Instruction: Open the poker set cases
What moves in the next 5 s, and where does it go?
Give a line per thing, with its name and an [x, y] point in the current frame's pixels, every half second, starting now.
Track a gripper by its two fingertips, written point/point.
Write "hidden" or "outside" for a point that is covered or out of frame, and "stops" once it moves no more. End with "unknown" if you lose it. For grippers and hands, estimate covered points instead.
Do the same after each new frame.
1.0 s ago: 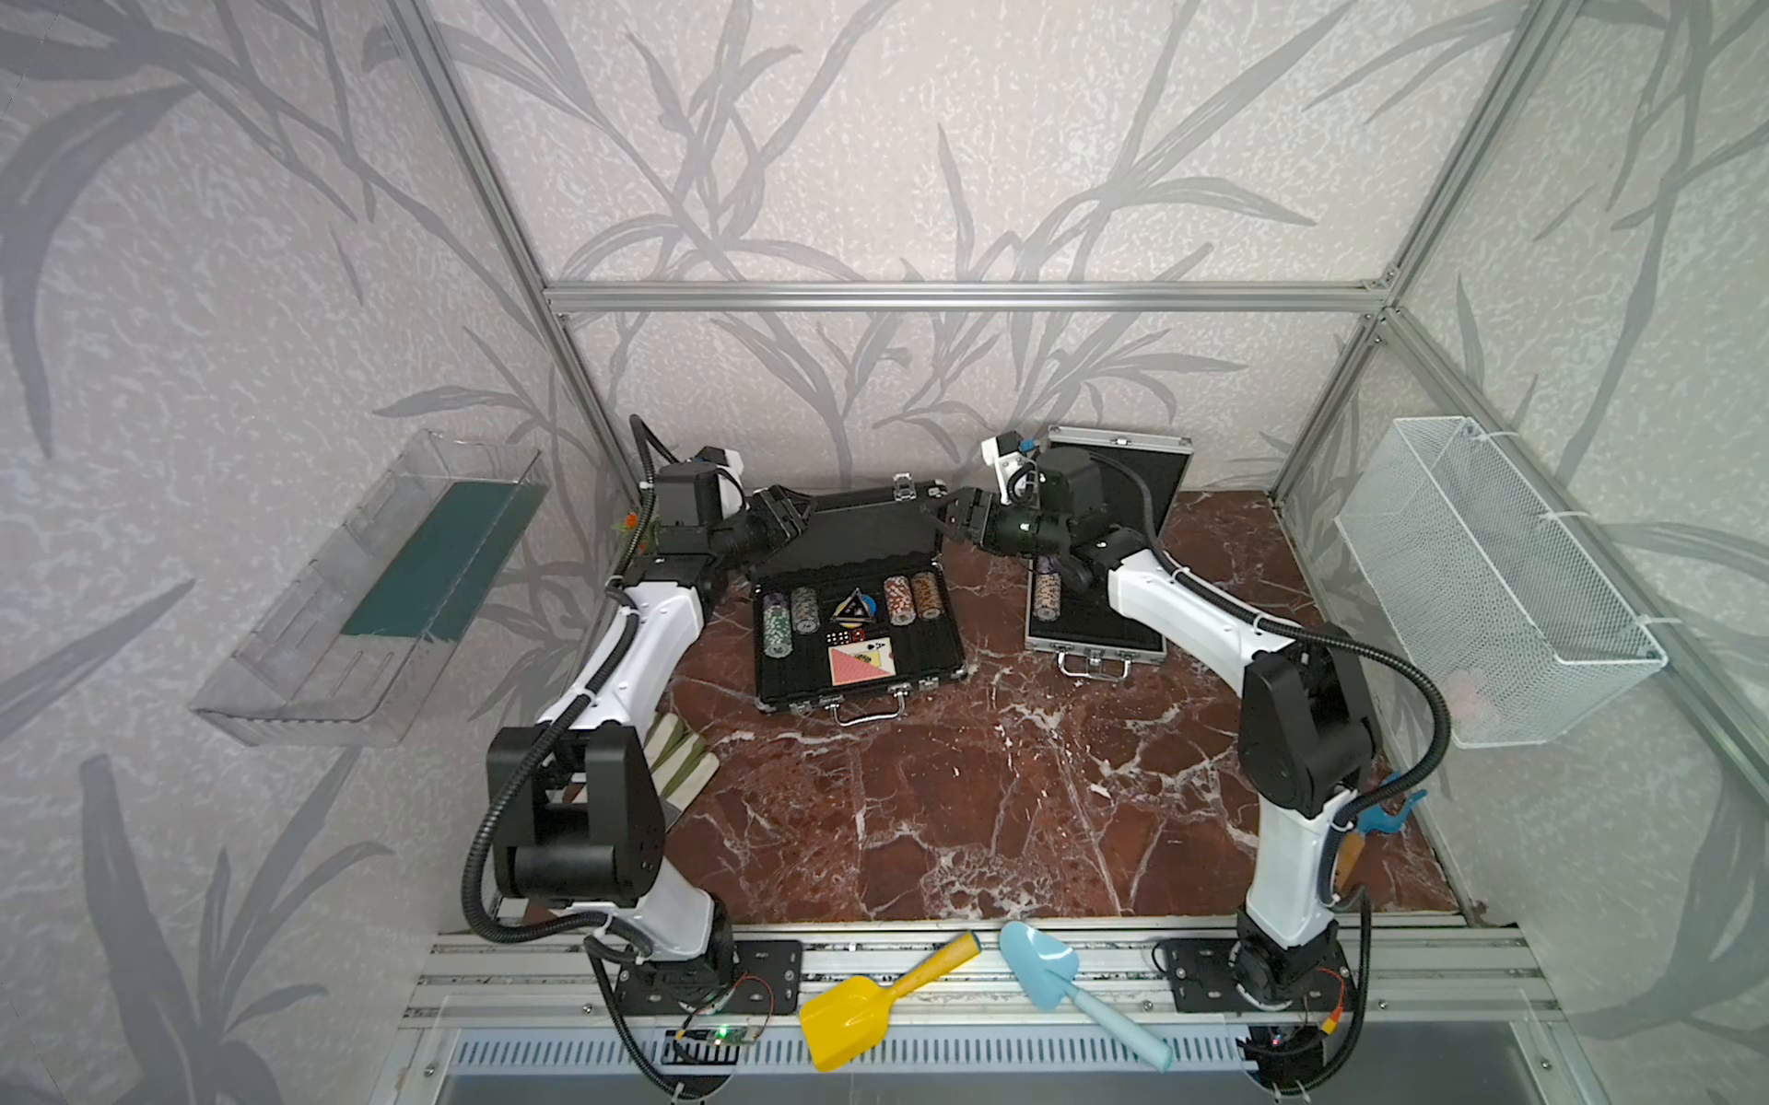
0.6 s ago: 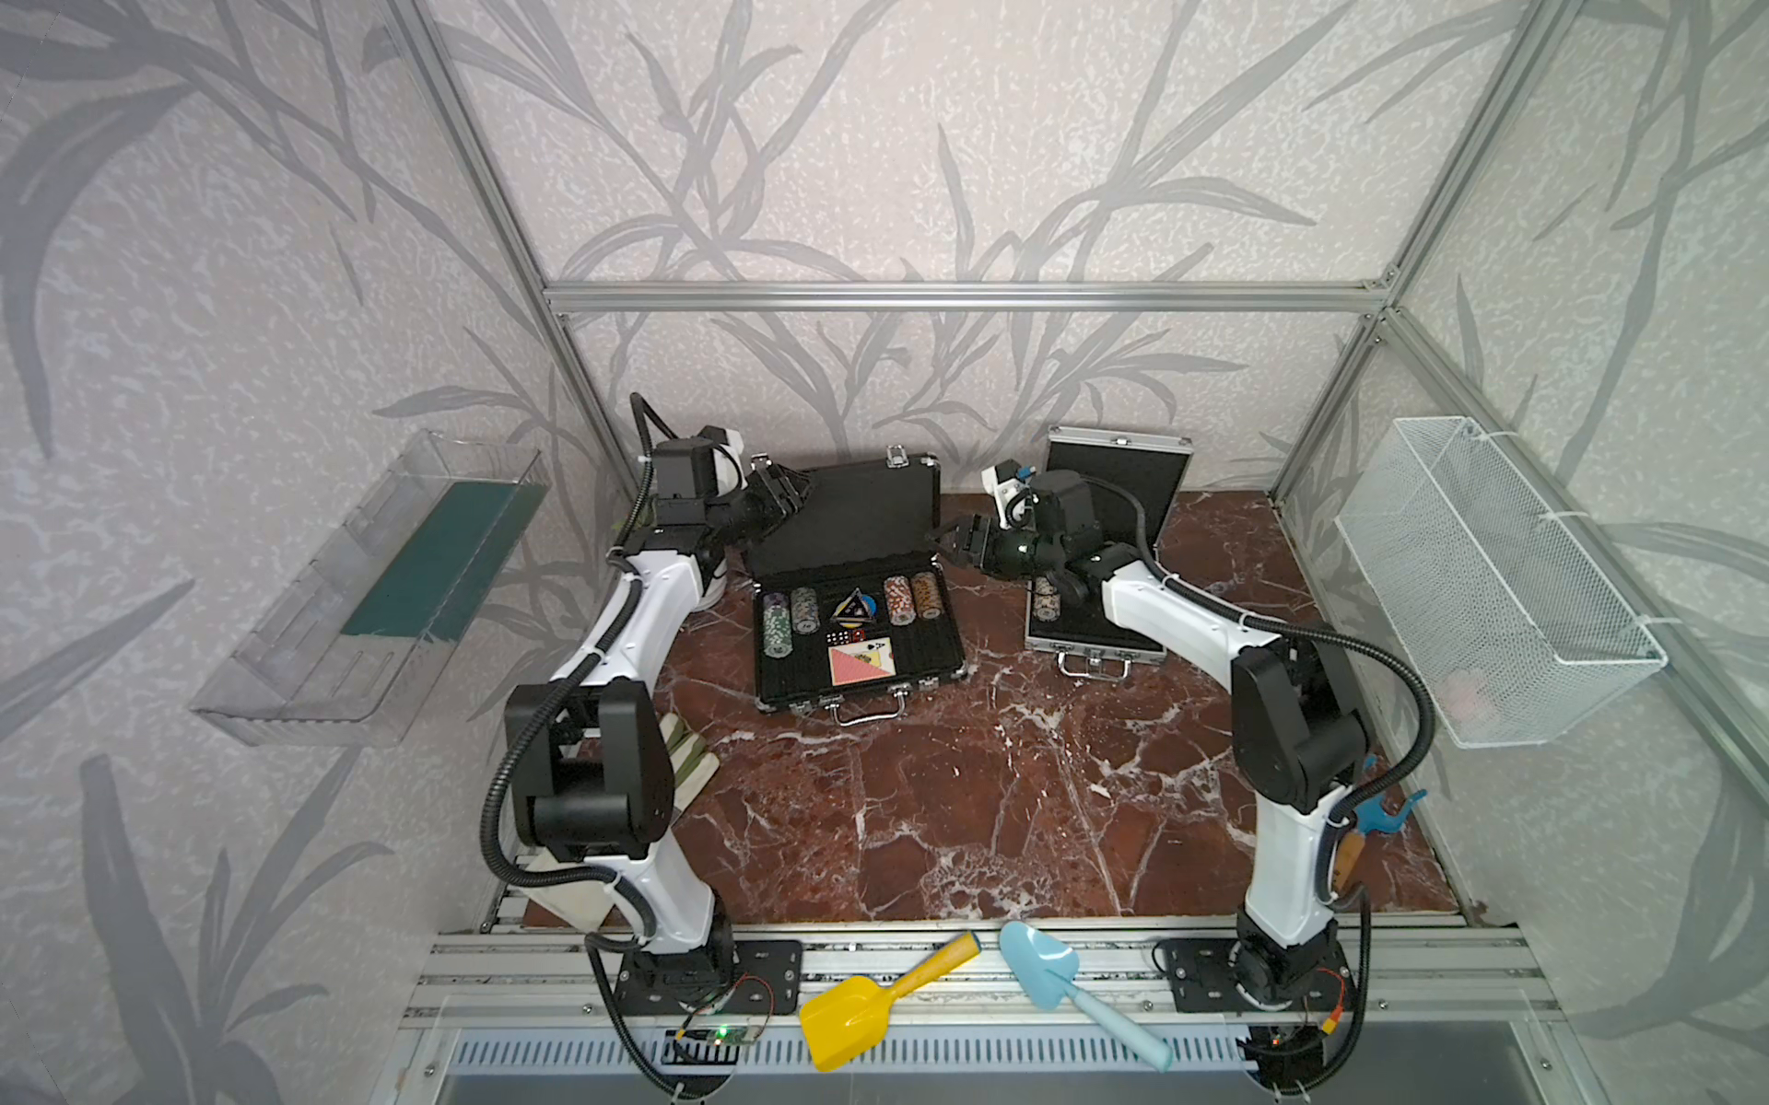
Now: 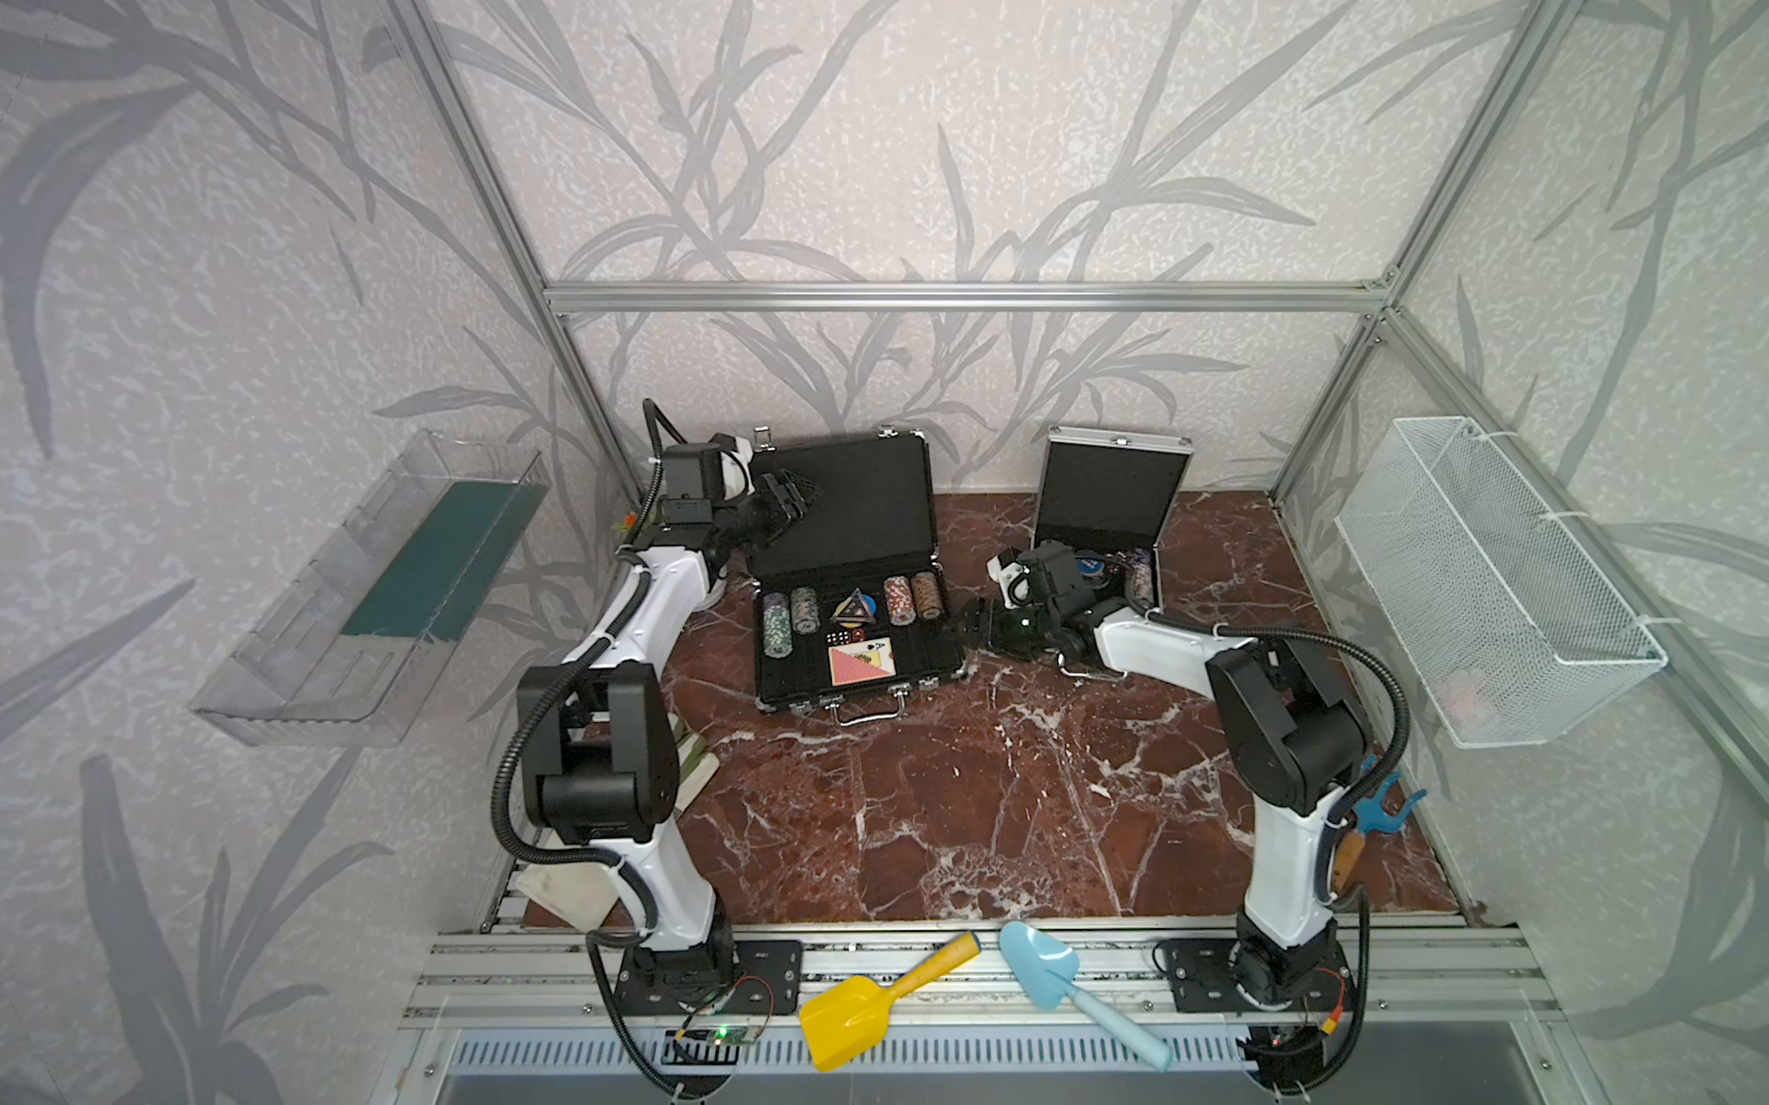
left gripper: [807, 492]/[796, 514] [799, 519]/[785, 541] [760, 577]/[749, 599] [752, 611]/[726, 626] [744, 644]/[703, 652] [748, 664]/[709, 660] [761, 670]/[734, 656] [775, 677]/[756, 657] [784, 679]/[773, 655] stops
right gripper: [956, 616]/[956, 635] [954, 627]/[956, 646] [984, 633]/[992, 655] [1043, 651]/[1046, 672] [1101, 669]/[1101, 689] [1128, 670]/[1124, 690] stops

